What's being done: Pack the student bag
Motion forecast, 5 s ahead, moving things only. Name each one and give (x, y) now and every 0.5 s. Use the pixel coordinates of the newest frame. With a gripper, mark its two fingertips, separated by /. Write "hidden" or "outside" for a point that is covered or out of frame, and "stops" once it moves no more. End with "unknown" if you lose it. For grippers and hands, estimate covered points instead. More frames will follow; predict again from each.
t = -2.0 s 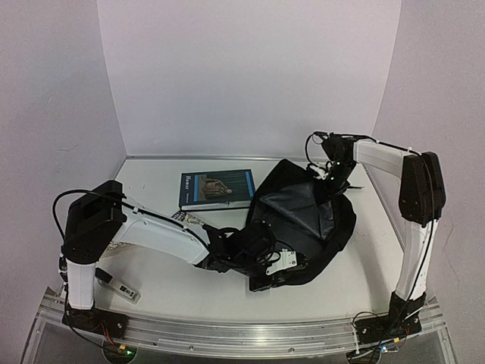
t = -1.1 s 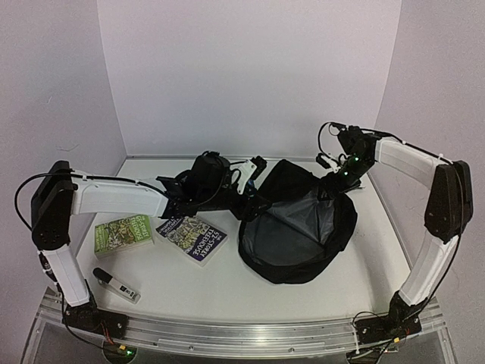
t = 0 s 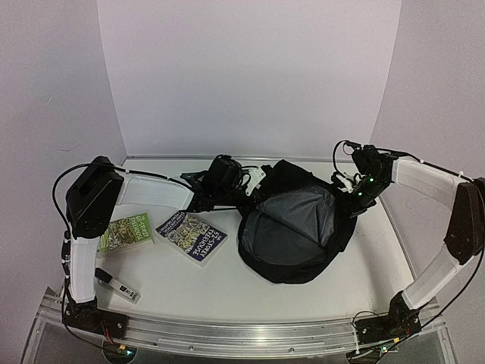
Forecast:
left gripper: (256, 202)/(255, 206) (258, 185)/(258, 188) (262, 178)/(261, 181) (262, 178)/(261, 181) (259, 183)/(258, 186) (262, 178)/(261, 181) (262, 181)/(260, 184) (234, 182)/(232, 186) (195, 181)/(194, 186) (190, 190)/(187, 195) (189, 196)/(186, 201)
right gripper: (343, 215)/(346, 217) (343, 212)/(346, 215) (328, 224)/(332, 227) (324, 224)/(331, 234) (330, 227)/(334, 233) (335, 225)/(338, 228) (341, 222)/(344, 225) (334, 204)/(342, 209) (322, 181)/(337, 190) (289, 180)/(301, 187) (263, 182)/(272, 186)

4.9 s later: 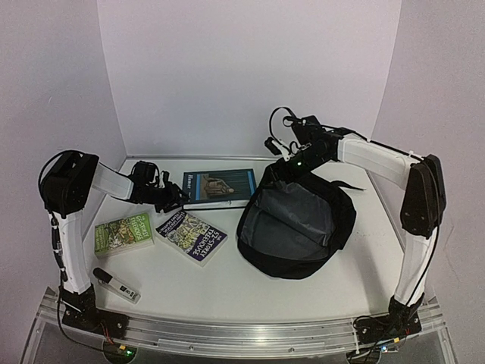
large blue hardcover book: (219, 189) (224, 186) (214, 170) (205, 154) (222, 161) (248, 211) (261, 231) (265, 232) (269, 211) (273, 172) (277, 133)
left gripper: (189, 197)/(186, 203) (189, 193)/(187, 196) (178, 172)/(177, 175) (168, 151)/(167, 155) (171, 153)/(171, 157) (190, 187)/(188, 190) (200, 197)/(199, 201) (204, 197)/(202, 201) (207, 190)/(204, 196) (211, 176)/(206, 188) (214, 162)/(208, 179)
right gripper: (263, 182)/(271, 187) (264, 180)/(273, 185) (267, 173)/(279, 182) (271, 167)/(286, 179) (296, 167)/(304, 170) (293, 192)/(298, 195) (282, 209)/(288, 210) (280, 214)/(286, 215) (281, 197)/(288, 198) (286, 160)/(292, 164) (291, 123)/(296, 130)

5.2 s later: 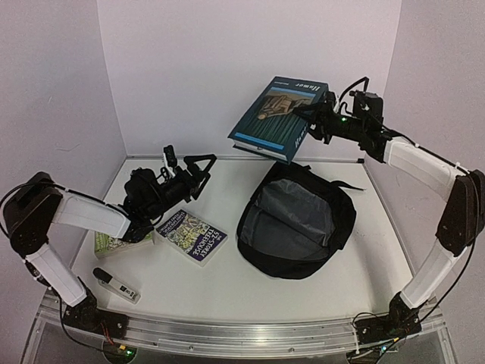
black backpack: (294, 219) (294, 219) (294, 219) (294, 219) (294, 219) (294, 219) (294, 219) (294, 219) (293, 217) (291, 213) (289, 210)
large blue hardcover book: (279, 120) (282, 121) (281, 119) (277, 127) (266, 142) (222, 156) (200, 166) (186, 174) (197, 191) (214, 209) (230, 227)
left gripper: (215, 157)/(209, 176) (245, 139)/(244, 157) (254, 142)/(255, 157) (259, 142)/(258, 154) (250, 160)/(248, 171) (207, 177)/(204, 189) (187, 187)/(183, 198) (175, 195)/(171, 206) (182, 208)/(178, 219) (194, 222)/(190, 233) (207, 236)/(203, 247)
right gripper: (293, 111)/(297, 118) (296, 113)/(300, 121) (296, 112)/(300, 120) (292, 120)/(297, 127) (285, 134)/(290, 142) (297, 167)/(303, 178) (294, 197)/(300, 207) (286, 226)/(293, 232) (286, 221)/(292, 226) (288, 208)/(293, 213) (289, 195)/(294, 199)

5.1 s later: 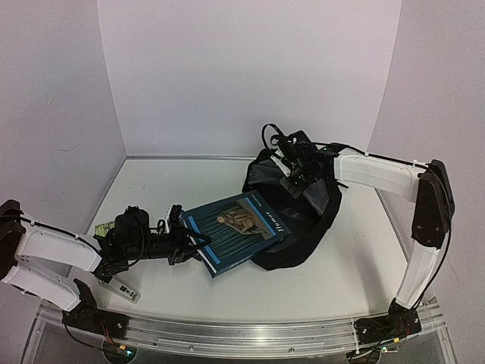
black backpack: (289, 209) (282, 211) (279, 213) (282, 213) (289, 210) (290, 209) (299, 205) stops
large blue hardcover book: (235, 232) (249, 224) (261, 209) (278, 206) (290, 210) (288, 211) (298, 208) stops
left gripper: (210, 240)/(206, 250) (226, 231)/(220, 241) (247, 215)/(241, 224) (266, 204)/(262, 213) (273, 196)/(274, 205) (261, 178)/(267, 191) (210, 200)/(217, 214) (175, 226)/(157, 252) (161, 223)/(138, 253) (142, 217)/(119, 252) (117, 216)/(99, 254)
right gripper: (289, 191)/(294, 196) (288, 191)/(293, 196) (289, 191)/(294, 195) (294, 189)/(298, 194) (304, 185)/(309, 189) (305, 184)/(310, 188) (314, 183)/(319, 187) (288, 189)/(300, 194) (274, 195)/(290, 200) (268, 201)/(286, 204) (268, 202)/(286, 205)

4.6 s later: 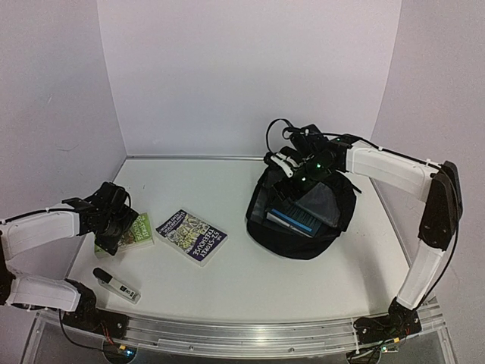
green paperback book: (124, 235) (124, 235) (130, 228) (149, 212) (167, 202) stops
purple paperback book: (192, 237) (192, 237) (196, 236) (207, 233) (215, 231) (215, 231) (215, 231) (218, 249) (223, 273) stops
left gripper: (137, 215)/(114, 252) (112, 217)/(95, 255) (113, 213)/(97, 248) (137, 201)/(119, 227) (160, 188)/(138, 209) (185, 185)/(156, 201) (216, 194)/(186, 201) (234, 216)/(202, 218) (232, 225)/(197, 227) (193, 174)/(160, 182) (198, 182)/(165, 186)
right gripper: (268, 202)/(286, 205) (268, 202)/(286, 205) (268, 203)/(286, 206) (266, 206)/(284, 209) (257, 210)/(273, 213) (248, 205)/(264, 208) (253, 198)/(268, 202) (261, 191)/(276, 195) (263, 190)/(278, 195) (264, 192)/(279, 197) (265, 194)/(280, 199)

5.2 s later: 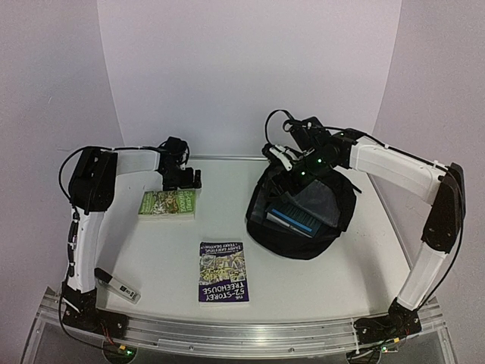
green paperback book: (167, 206) (165, 219) (162, 232) (171, 227) (185, 224) (191, 223) (194, 222) (195, 219) (194, 216) (194, 198) (195, 178)
left gripper: (200, 187)/(167, 190) (180, 200)/(147, 211) (159, 214)/(128, 232) (163, 220)/(145, 232) (175, 221)/(162, 229) (180, 220)/(167, 228) (182, 219)/(171, 227) (185, 217)/(179, 223) (190, 215)/(185, 221) (188, 199)/(185, 203) (188, 181)/(186, 184)
right gripper: (265, 194)/(280, 199) (258, 196)/(273, 200) (251, 197)/(267, 201) (232, 204)/(246, 206) (216, 217)/(228, 218) (206, 225)/(219, 226) (201, 228)/(215, 229) (204, 226)/(217, 228) (202, 226)/(216, 228) (203, 202)/(217, 208) (206, 174)/(221, 185)

